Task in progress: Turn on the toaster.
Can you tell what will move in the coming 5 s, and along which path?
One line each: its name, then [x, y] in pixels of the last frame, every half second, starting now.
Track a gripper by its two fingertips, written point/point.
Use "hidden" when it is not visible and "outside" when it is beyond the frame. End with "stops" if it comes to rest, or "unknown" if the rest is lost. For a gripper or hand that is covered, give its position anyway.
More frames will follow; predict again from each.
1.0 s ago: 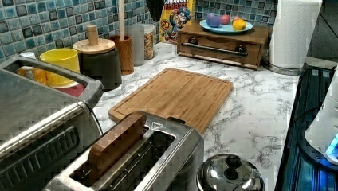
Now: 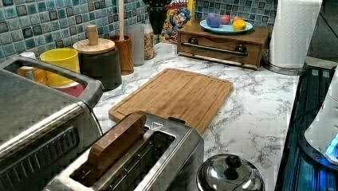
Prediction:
brown bread slice: [118, 147] [118, 147] [118, 147] [118, 147] [118, 150] [117, 157] [116, 164] stops
black robot gripper: [156, 34]/[159, 34] [149, 55]/[153, 54] [158, 82]/[163, 81] [179, 104]/[183, 104] [173, 113]/[178, 112] [173, 127]/[178, 126] [174, 140]/[178, 139] [172, 141]/[177, 139] stops

